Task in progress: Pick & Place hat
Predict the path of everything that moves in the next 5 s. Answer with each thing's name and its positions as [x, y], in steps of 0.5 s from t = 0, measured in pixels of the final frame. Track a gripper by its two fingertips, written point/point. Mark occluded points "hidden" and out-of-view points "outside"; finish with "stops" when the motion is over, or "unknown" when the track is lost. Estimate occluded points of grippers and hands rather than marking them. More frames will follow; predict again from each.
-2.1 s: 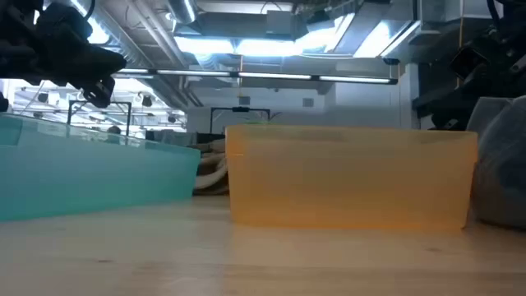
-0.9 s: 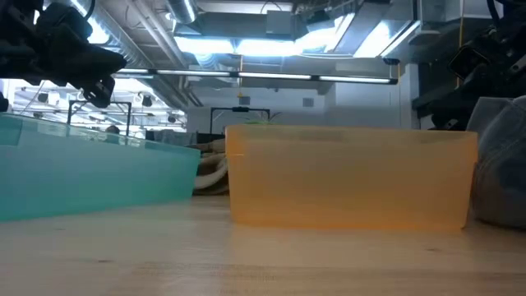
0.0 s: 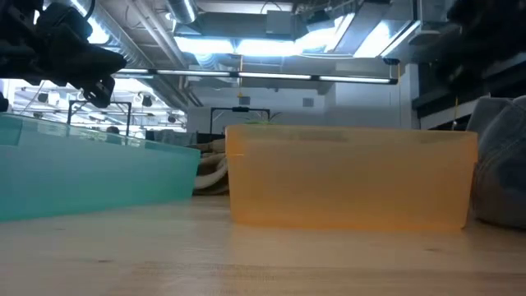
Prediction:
robot's right gripper: [444, 53]/[444, 54] [411, 33]/[411, 34] [351, 90]/[351, 91] [346, 110]/[347, 110] [372, 120]/[372, 120] [377, 127]/[378, 127] [370, 124]/[373, 123] [368, 125]/[382, 122] [381, 123]/[398, 118] [381, 141]/[399, 135] [392, 150]/[399, 147]

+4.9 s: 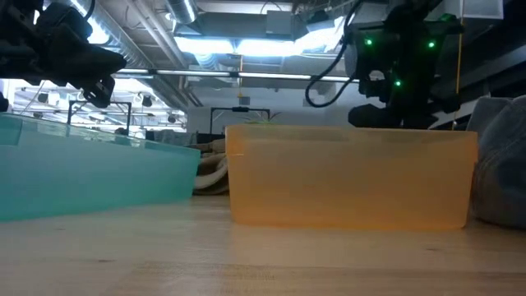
tan baseball cap: hidden hidden [362, 133] [323, 88] [289, 48] [271, 36] [256, 28] [246, 20] [235, 12] stops
robot's left gripper: [126, 66]/[124, 64] [126, 66]/[124, 64] [126, 66]/[124, 64] [126, 63]/[124, 61] [127, 59]/[125, 56] [133, 35]/[131, 31] [140, 28]/[137, 25] [188, 42]/[189, 35] [202, 39]/[212, 38] [183, 26]/[192, 29] [178, 26]/[183, 26]
robot's right gripper: [390, 151]/[401, 147] [391, 138]/[392, 137] [363, 92]/[363, 91] [323, 18]/[324, 18] outside outside outside outside outside stops

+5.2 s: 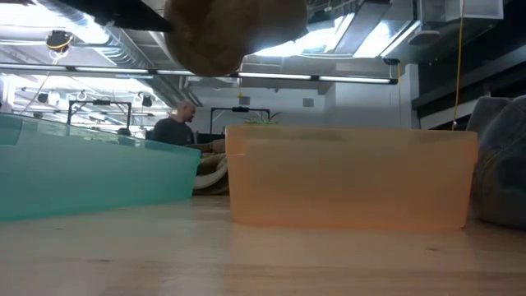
tan baseball cap: [232, 14] [228, 11] [225, 8] [226, 10] [229, 12] [227, 14] [214, 16] [197, 25] [181, 33] [183, 29] [190, 23]
robot's left gripper: [164, 28]/[173, 30] [171, 31]/[183, 26] [185, 22]/[193, 14] [188, 22]/[191, 20] [190, 30]/[191, 29] [172, 12]/[170, 10] [148, 7]/[145, 5] outside outside outside outside

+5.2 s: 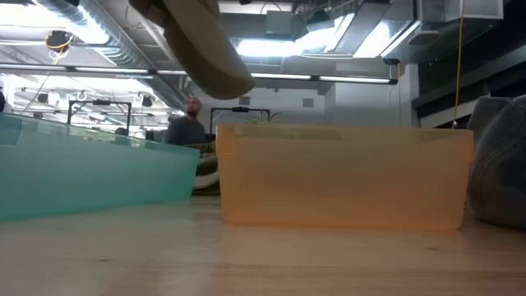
tan baseball cap: [192, 21] [197, 33] [220, 66] [216, 63] [211, 60] [152, 28] [116, 3] [133, 2] [146, 2] [160, 2] [166, 6]
robot's left gripper: outside outside [201, 17]/outside [200, 35]/[200, 19] [201, 18]/[200, 13] outside outside outside outside outside outside
robot's right gripper: outside outside [229, 9]/[229, 10] [229, 11]/[230, 12] [225, 4]/[227, 7] outside outside outside outside outside outside

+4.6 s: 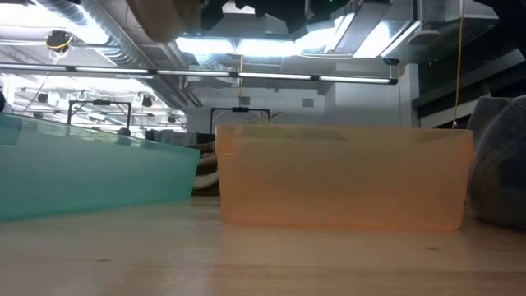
tan baseball cap: [163, 2] [167, 7] [171, 12] [270, 10] [306, 54] [317, 90] [317, 111] [302, 130] [295, 139] [292, 146] [293, 155]
robot's left gripper: outside outside outside outside outside outside outside outside outside outside [196, 11]/outside
robot's right gripper: outside outside outside outside outside outside [316, 32]/[316, 32] [306, 79]/[306, 79] [308, 97]/[308, 98] [309, 112]/[308, 113] [321, 111]/[315, 117]

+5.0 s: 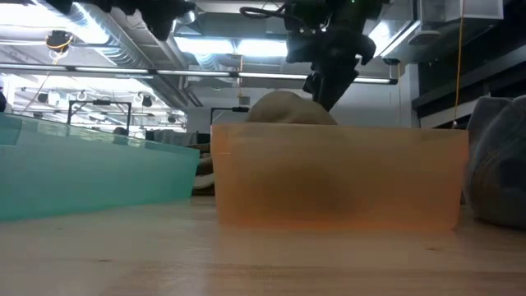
brown hat with cream trim: [210, 168] [210, 168] [210, 168] [209, 168] [208, 169] [203, 168] [198, 168] stops
robot's left gripper: [196, 11]/outside [207, 58]/[207, 46] [224, 106]/[233, 100] [226, 142]/[239, 139] [226, 151]/[240, 148] [209, 157]/[224, 156] [195, 159]/[201, 160] [198, 159]/[206, 160] [199, 127]/[210, 125] [189, 146]/[200, 147] [175, 152]/[179, 153]
robot's right gripper: [321, 111]/[315, 117] [323, 80]/[321, 89] [344, 91]/[343, 95] [341, 90]/[339, 95] [340, 90]/[339, 95] [340, 90]/[339, 95] [335, 90]/[333, 94] [333, 89]/[332, 94] [333, 89]/[332, 94] [331, 89]/[330, 94] [329, 89]/[328, 94]

